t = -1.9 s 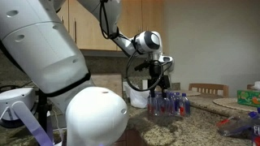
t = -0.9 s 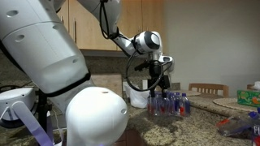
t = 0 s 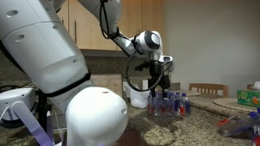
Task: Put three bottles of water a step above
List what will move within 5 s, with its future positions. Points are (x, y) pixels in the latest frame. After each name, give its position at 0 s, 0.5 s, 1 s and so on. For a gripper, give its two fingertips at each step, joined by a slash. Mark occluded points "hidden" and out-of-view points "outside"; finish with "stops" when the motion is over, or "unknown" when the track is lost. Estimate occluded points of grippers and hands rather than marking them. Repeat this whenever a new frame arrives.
gripper: (165, 97)/(154, 97) (166, 96)/(156, 96) (166, 92)/(157, 92) (180, 88)/(170, 87) (192, 91)/(181, 90) (194, 89)/(183, 87) (209, 83)/(198, 81) (232, 81)/(219, 80) (244, 85)/(235, 83) (245, 87)/(237, 86) (248, 99)/(242, 99)

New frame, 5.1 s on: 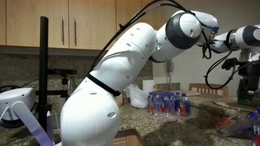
gripper: (248, 100)/(242, 99) (248, 103)/(243, 103) (247, 112)/(242, 109) (245, 111)/(241, 108) (242, 109)/(240, 109) outside outside outside/(258, 109) (258, 108)/(253, 109) outside/(253, 109) (257, 108)/(247, 108)

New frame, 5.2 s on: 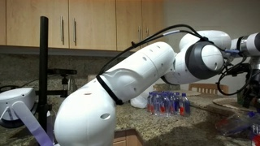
Fiji water bottle with blue cap: (235, 125) (232, 126) (231, 128) (230, 129) (230, 130) (231, 130) (231, 130) (229, 129) (226, 128) (224, 127) (225, 130)
gripper: (257, 108)/(247, 108) (246, 115)/(238, 113) (237, 117)/(231, 115) (240, 117)/(234, 116) (247, 119)/(241, 118) (248, 119)/(237, 118) (230, 114)/(219, 114) (214, 120)/(204, 119) (209, 124)/(201, 120) (206, 122)/(200, 118) (213, 125)/(207, 120)

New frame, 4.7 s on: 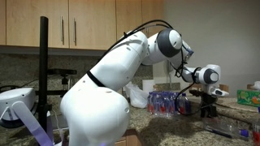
Fiji water bottle with blue cap: (224, 128) (226, 132) (229, 135) (230, 136) (230, 136) (230, 136) (230, 136) (229, 136) (229, 137) (227, 133) (222, 125)
gripper: (208, 123)/(203, 118) (215, 127)/(208, 122) (213, 132)/(207, 126) (219, 136)/(213, 129) (223, 138)/(218, 130) (232, 134)/(229, 126) (240, 139)/(234, 133) (246, 143)/(241, 139) (244, 142)/(240, 139) (244, 141)/(240, 138) (234, 128)/(231, 126)

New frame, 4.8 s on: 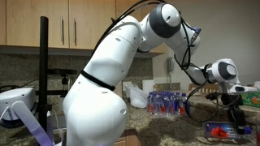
Fiji water bottle with blue cap: (226, 130) (215, 117) (205, 104) (203, 102) (198, 85) (199, 70) (212, 70) (220, 74) (225, 78) (226, 86) (227, 92)
gripper: (241, 135)/(238, 133) (221, 112)/(218, 110) (213, 101)/(212, 98) (213, 101)/(213, 99) (209, 81)/(208, 79) (203, 63)/(202, 61) (216, 61)/(216, 58) (222, 67)/(223, 63) (224, 68)/(224, 67) (227, 80)/(226, 79) (229, 83)/(227, 82)

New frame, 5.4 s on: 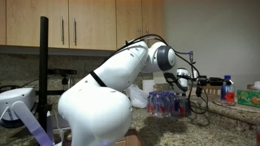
gripper: (231, 83)/(229, 80) (230, 81)/(228, 78) (218, 78)/(216, 75) (209, 77)/(207, 75) (228, 87)/(221, 85) (247, 96)/(235, 92) (244, 95)/(233, 90) (252, 96)/(242, 89) outside/(256, 106) (255, 110)/(248, 102) (248, 107)/(242, 100)

